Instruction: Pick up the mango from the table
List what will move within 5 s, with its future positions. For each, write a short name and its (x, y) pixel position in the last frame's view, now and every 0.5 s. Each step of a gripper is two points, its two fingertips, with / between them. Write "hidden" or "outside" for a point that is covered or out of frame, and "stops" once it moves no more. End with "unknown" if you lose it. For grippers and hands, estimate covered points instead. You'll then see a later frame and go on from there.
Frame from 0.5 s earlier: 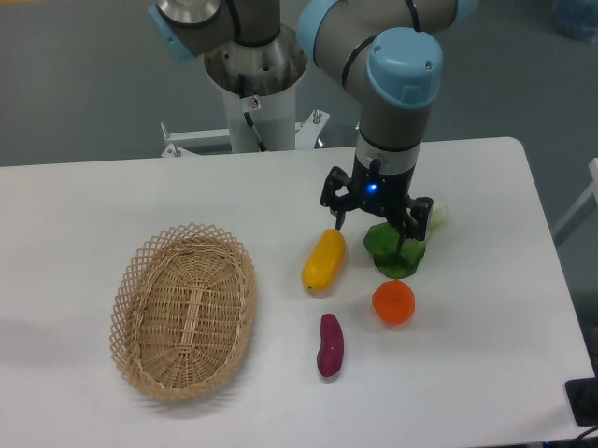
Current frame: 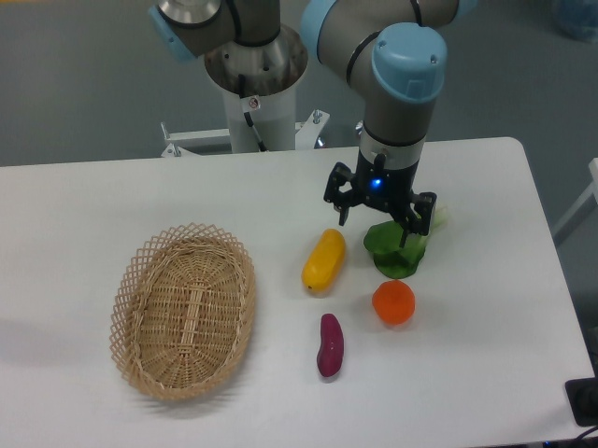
yellow mango: (323, 260) (323, 260) (323, 260) (323, 260) (323, 260) (323, 260) (323, 260) (324, 261) (327, 269) (331, 277) (346, 297)
gripper: (401, 241)/(346, 221) (400, 240)/(345, 220) (382, 239)/(335, 212) (363, 252)/(320, 226) (357, 268)/(314, 247) (342, 266)/(301, 243) (341, 268)/(300, 246) (340, 275)/(304, 255) (335, 274)/(313, 263) (344, 283)/(323, 274) (364, 308)/(336, 302)

